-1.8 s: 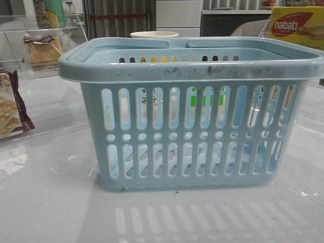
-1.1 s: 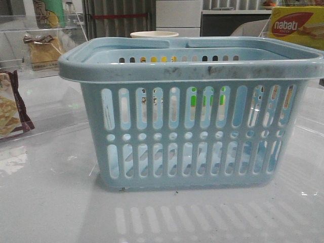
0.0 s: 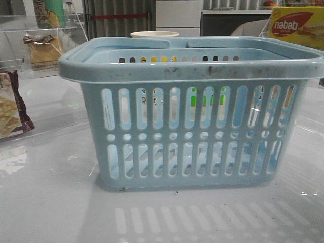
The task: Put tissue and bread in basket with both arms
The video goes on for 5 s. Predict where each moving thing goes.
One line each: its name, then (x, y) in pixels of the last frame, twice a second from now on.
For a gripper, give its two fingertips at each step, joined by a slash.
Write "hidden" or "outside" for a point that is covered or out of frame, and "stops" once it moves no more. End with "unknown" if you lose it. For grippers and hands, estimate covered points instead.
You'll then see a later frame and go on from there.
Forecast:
black tissue pack: (322, 82) (322, 82) (322, 82) (322, 82) (321, 73) (319, 64) (319, 28) (286, 1) (220, 25) (217, 108) (220, 131)
right gripper: outside outside outside outside outside outside outside outside (198, 29)/(224, 35) (204, 9)/(236, 14) outside

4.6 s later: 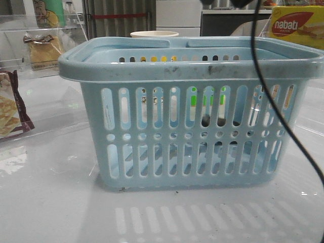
bread in clear wrapper: (45, 52) (45, 52) (45, 52) (45, 52) (45, 52) (45, 52) (46, 51) (46, 46) (63, 27) (125, 39) (177, 57)
left gripper: outside outside outside outside outside (38, 41)/(0, 35) (49, 48)/(15, 47) (40, 44)/(25, 44) (52, 22)/(40, 22) (114, 35)/(101, 34) (168, 47)/(153, 45)

